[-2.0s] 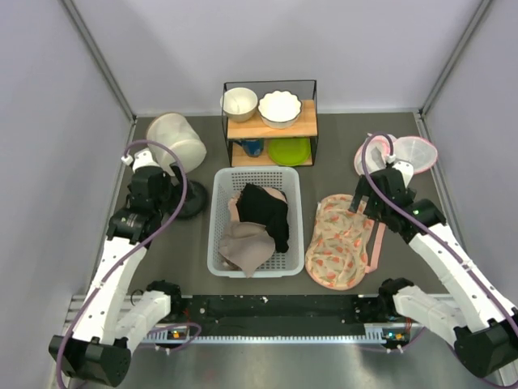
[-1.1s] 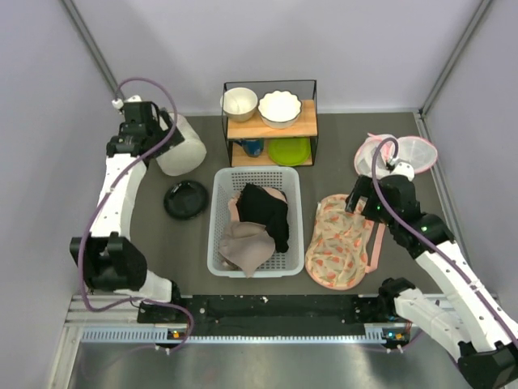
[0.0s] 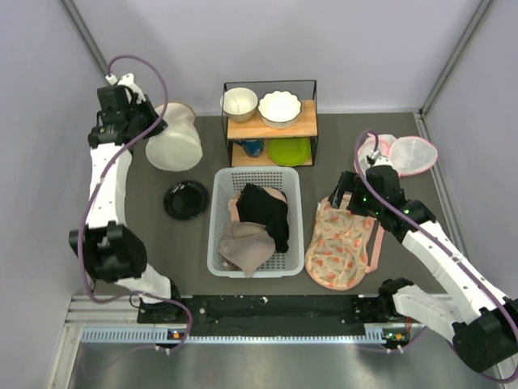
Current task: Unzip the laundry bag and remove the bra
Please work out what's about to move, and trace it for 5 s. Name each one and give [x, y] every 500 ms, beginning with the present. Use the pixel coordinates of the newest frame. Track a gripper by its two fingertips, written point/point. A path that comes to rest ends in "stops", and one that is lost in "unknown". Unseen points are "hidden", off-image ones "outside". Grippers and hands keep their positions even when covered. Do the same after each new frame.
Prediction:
white mesh laundry bag: [174, 139] [209, 159] [229, 163] [246, 168] [338, 163] [328, 181] [322, 173] [323, 173] [351, 173] [367, 174] [354, 181]
robot's left gripper: [167, 124]/[167, 124] [196, 145]/[196, 145] [215, 149]/[215, 149] [223, 146]/[232, 154] [225, 139]/[242, 146] [241, 150]/[258, 159] [262, 167]/[280, 176] [279, 177]/[296, 186] [290, 179]/[307, 186] [303, 170]/[320, 194] [327, 175]/[336, 208]
robot's right gripper: [330, 198]/[357, 204] [304, 184]/[326, 178] [256, 164]/[277, 151] [276, 159]/[276, 158] [359, 158]/[359, 158] [320, 167]/[351, 170] [364, 166]/[387, 181] [336, 175]/[349, 189] [352, 168]/[352, 168] [367, 162]/[367, 162] [359, 172]/[359, 172]

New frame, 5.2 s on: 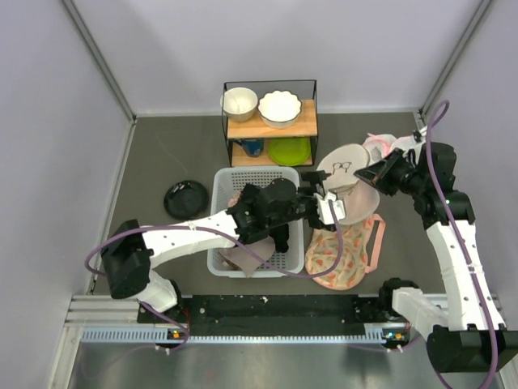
white mesh laundry bag: [348, 184] [347, 187] [343, 201] [340, 210] [341, 210] [341, 211] [341, 211] [341, 211] [342, 212] [351, 207] [358, 200]
robot's left gripper: [331, 176]/[338, 209] [337, 190]/[337, 190] [335, 195]/[335, 195] [335, 197]/[335, 197] [335, 198]/[335, 198] [336, 199]/[336, 199] [336, 199]/[336, 199] [336, 200]/[336, 200] [337, 204]/[337, 204] [339, 193]/[339, 193] [335, 149]/[348, 179]
robot's right gripper: [358, 173]/[358, 173] [360, 174]/[360, 174] [364, 181]/[376, 187] [354, 195]/[363, 200] [349, 196]/[356, 200] [346, 195]/[351, 198] [352, 197]/[356, 199] [354, 201]/[354, 201] [366, 198]/[366, 198] [375, 193]/[376, 193] [373, 187]/[373, 187]

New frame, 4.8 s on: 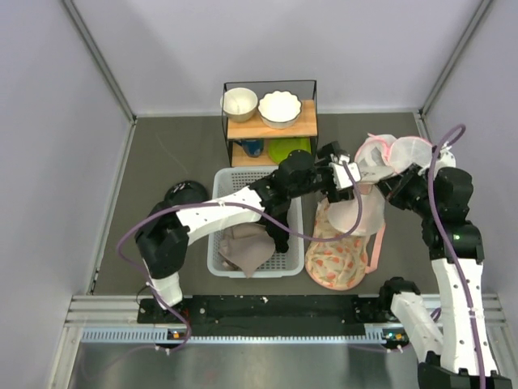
white mesh laundry bag: [359, 202] [357, 203] [357, 209] [352, 212] [345, 214] [341, 213] [338, 218] [335, 223] [332, 228] [339, 228] [345, 229]
robot's left gripper: [346, 153]/[355, 185] [318, 153]/[331, 184] [347, 198]/[352, 226] [348, 203]/[348, 203] [331, 189]/[332, 194] [340, 182]/[347, 211] [356, 192]/[361, 221] [354, 207]/[354, 207] [336, 210]/[336, 210] [358, 196]/[358, 200] [344, 174]/[345, 208]
robot's right gripper: [377, 182]/[377, 182] [362, 207]/[362, 207] [363, 210]/[363, 210] [371, 210]/[371, 210] [378, 206]/[378, 206] [369, 209]/[370, 209] [368, 210]/[368, 210] [368, 211]/[368, 211] [363, 211]/[363, 211] [382, 200]/[383, 201] [371, 219]/[371, 219]

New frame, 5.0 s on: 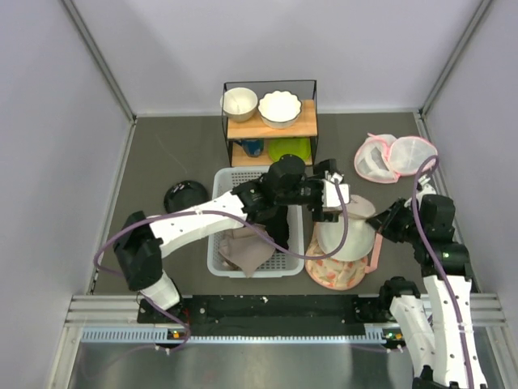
white mesh laundry bag: [346, 229] [345, 232] [345, 232] [344, 226] [346, 208] [364, 201] [358, 215] [351, 228] [348, 230] stops
robot's left gripper: [342, 176]/[344, 210] [339, 202]/[346, 238] [340, 214]/[346, 230] [347, 208]/[347, 208] [340, 191]/[340, 191] [362, 162]/[365, 183] [333, 176]/[337, 210] [338, 184]/[342, 218] [347, 195]/[347, 228] [350, 198]/[350, 216] [343, 205]/[343, 205]
robot's right gripper: [369, 220]/[369, 220] [358, 219]/[358, 220] [358, 220]/[358, 220] [362, 207]/[363, 207] [379, 192]/[379, 192] [389, 180]/[390, 180] [367, 218]/[368, 218] [366, 218]/[366, 218] [367, 212]/[367, 212] stops

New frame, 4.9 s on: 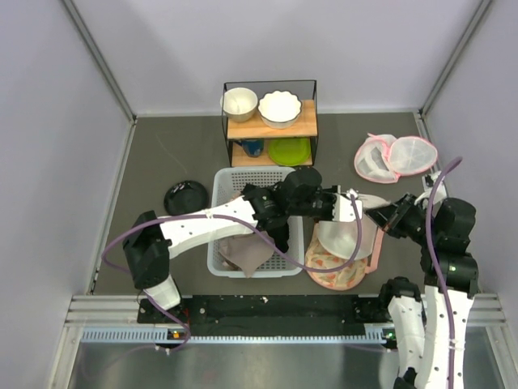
white mesh laundry bag: [350, 227] [341, 227] [347, 232] [351, 236] [349, 235] [349, 235] [348, 235] [348, 235] [348, 235] [351, 226] [349, 215]
pink bra: hidden hidden hidden hidden hidden [350, 234] [350, 234] [350, 233] [350, 230] [352, 220] [346, 212]
robot's left gripper: [347, 207]/[347, 207] [326, 204]/[326, 204] [338, 211]/[338, 211] [337, 197]/[344, 230] [314, 192]/[334, 211] [317, 222]/[336, 231] [326, 225]/[342, 231] [323, 219]/[336, 223] [321, 225]/[332, 229] [328, 223]/[328, 223] [317, 212]/[330, 217]
robot's right gripper: [367, 211]/[367, 211] [369, 212]/[369, 212] [365, 201]/[382, 210] [371, 199]/[390, 209] [370, 199]/[390, 209] [364, 208]/[382, 213] [343, 225]/[359, 223] [344, 224]/[356, 222] [369, 213]/[369, 213] [388, 191]/[388, 191] [387, 189]/[387, 189]

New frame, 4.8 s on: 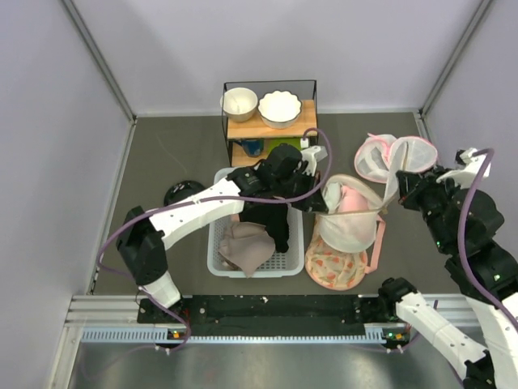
white mesh laundry bag: [355, 211] [338, 223] stops
pink bra: [354, 207] [330, 220] [329, 222] [329, 222] [329, 223] [332, 226] [331, 222] [330, 214] [317, 193] [271, 175] [256, 202]
robot's left gripper: [327, 211]/[327, 211] [304, 197]/[322, 203] [325, 198]/[341, 205] [323, 216]/[338, 222] [315, 214]/[335, 225] [320, 221]/[336, 231] [329, 216]/[329, 216] [328, 198]/[328, 198] [313, 169]/[313, 169] [258, 147]/[258, 147] [245, 206]/[245, 206]
robot's right gripper: [400, 172]/[400, 172] [378, 206]/[379, 206] [377, 207]/[377, 207] [377, 207]/[377, 207] [377, 207]/[377, 207] [377, 207]/[377, 207] [379, 208]/[379, 208] stops

